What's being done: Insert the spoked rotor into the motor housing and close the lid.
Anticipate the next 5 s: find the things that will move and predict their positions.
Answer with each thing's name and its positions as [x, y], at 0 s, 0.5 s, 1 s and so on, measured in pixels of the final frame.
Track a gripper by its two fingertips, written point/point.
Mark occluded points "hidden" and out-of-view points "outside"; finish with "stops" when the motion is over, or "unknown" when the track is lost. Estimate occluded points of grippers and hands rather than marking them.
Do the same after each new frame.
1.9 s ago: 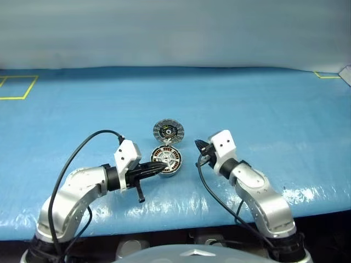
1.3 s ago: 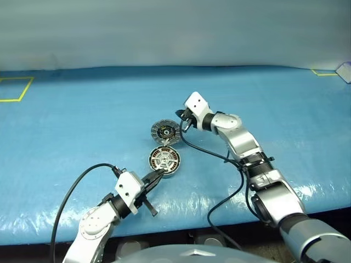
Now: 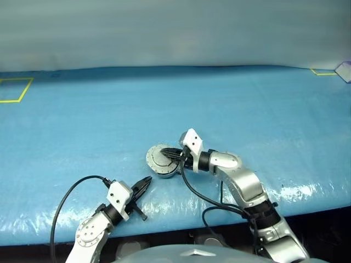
round silver motor lid: [162, 159] [162, 159] [165, 157] [165, 157] [165, 157] [168, 150] [167, 152] [167, 153] stops
round silver motor housing: [165, 162] [165, 162] [165, 161] [166, 161] [166, 160] [168, 153] [167, 155] stops
left gripper: [150, 176]/[152, 178] [152, 172]/[153, 173] [155, 169]/[156, 171] [156, 169]/[157, 170] [150, 168]/[152, 169] [148, 169]/[150, 170] [152, 169]/[154, 170] [153, 171]/[154, 172] [152, 173]/[154, 174] [152, 174]/[154, 175] [149, 178]/[150, 179]
right gripper: [160, 152]/[161, 150] [156, 151]/[173, 139] [150, 160]/[168, 144] [153, 158]/[171, 144] [154, 157]/[169, 145] [157, 152]/[171, 138] [156, 154]/[169, 141] [156, 155]/[168, 141] [158, 157]/[168, 142] stops

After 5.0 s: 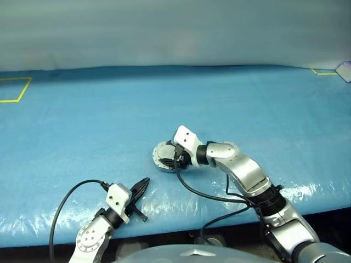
left gripper: [149, 178]/[150, 179] [147, 176]/[148, 177] [145, 174]/[147, 175] [138, 169]/[139, 170] [139, 168]/[141, 169] [140, 166]/[142, 167] [142, 163]/[144, 164] [143, 166]/[145, 167] [145, 169]/[146, 170] stops

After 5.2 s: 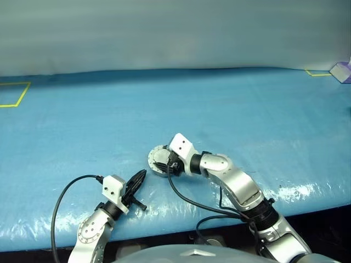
left gripper: [145, 169]/[146, 170] [146, 170]/[147, 171] [147, 171]/[149, 172] [147, 171]/[149, 172] [147, 171]/[149, 172] [140, 134]/[141, 135] [149, 142]/[149, 143] [153, 151]/[153, 153] [154, 153]/[154, 155] stops
right gripper: [153, 163]/[163, 147] [153, 163]/[162, 147] [152, 162]/[162, 146] [152, 159]/[163, 146] [152, 161]/[162, 145] [152, 161]/[162, 145] [152, 161]/[162, 145] [153, 161]/[163, 145] [165, 163]/[176, 151] [175, 159]/[186, 158] [174, 160]/[181, 162]

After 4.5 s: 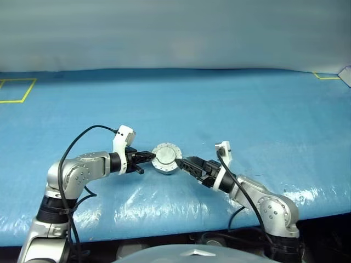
round silver motor lid: [167, 157] [165, 156] [164, 156] [162, 156] [161, 155] [163, 142] [164, 125] [161, 121] [149, 128] [143, 133] [144, 138]
round silver motor housing: [167, 159] [165, 159] [164, 159] [162, 159] [162, 158] [163, 145] [165, 128] [161, 124] [149, 130] [143, 136] [145, 141]
left gripper: [155, 155]/[155, 156] [154, 155]/[154, 156] [152, 155]/[152, 157] [152, 152]/[152, 154] [137, 139]/[137, 141] [130, 131]/[131, 138] [134, 131]/[138, 145] [139, 131]/[145, 145] [140, 130]/[146, 145] [142, 127]/[148, 146] [142, 128]/[145, 144]
right gripper: [175, 159]/[186, 158] [174, 160]/[181, 162] [172, 161]/[176, 167] [170, 162]/[174, 168] [170, 160]/[173, 166] [171, 147]/[174, 154] [172, 131]/[175, 138] [169, 127]/[172, 135] [158, 134]/[161, 141] [153, 140]/[157, 147] [154, 144]/[158, 151]

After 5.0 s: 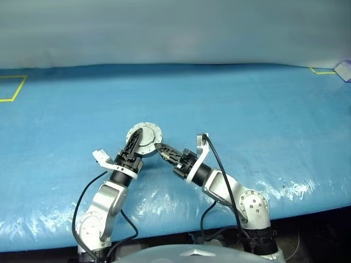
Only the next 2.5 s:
round silver motor lid: [144, 138] [139, 126] [134, 115] [129, 109] [129, 113] [129, 116]
round silver motor housing: [145, 141] [140, 130] [134, 118] [130, 113] [130, 116] [129, 119]
left gripper: [142, 128]/[145, 144] [137, 118]/[140, 132] [132, 107]/[135, 119] [127, 104]/[133, 119] [120, 132]/[135, 142] [111, 150]/[134, 156]
right gripper: [154, 144]/[158, 151] [157, 150]/[166, 149] [159, 157]/[174, 148] [165, 160]/[183, 147] [169, 159]/[187, 146] [172, 158]/[191, 145]

